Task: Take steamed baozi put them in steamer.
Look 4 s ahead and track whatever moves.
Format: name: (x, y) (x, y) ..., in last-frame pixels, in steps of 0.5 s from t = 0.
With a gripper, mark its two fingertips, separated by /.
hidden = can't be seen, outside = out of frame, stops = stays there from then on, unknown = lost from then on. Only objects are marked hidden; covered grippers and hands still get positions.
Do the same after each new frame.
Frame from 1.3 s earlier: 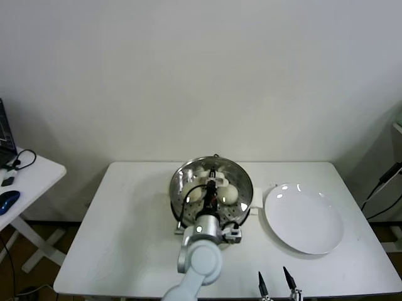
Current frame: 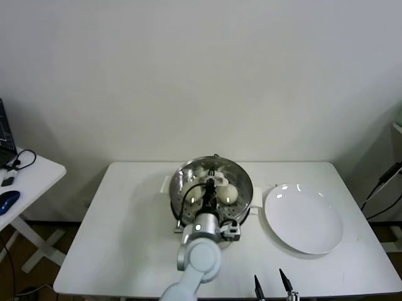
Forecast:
robot's left gripper: (211, 167)/(211, 170) (211, 161)/(211, 173) (205, 157)/(209, 175) (193, 160)/(202, 179) (178, 165)/(189, 184) (147, 178)/(171, 193) (114, 206)/(140, 211) (101, 220)/(127, 220) (101, 224)/(126, 224)

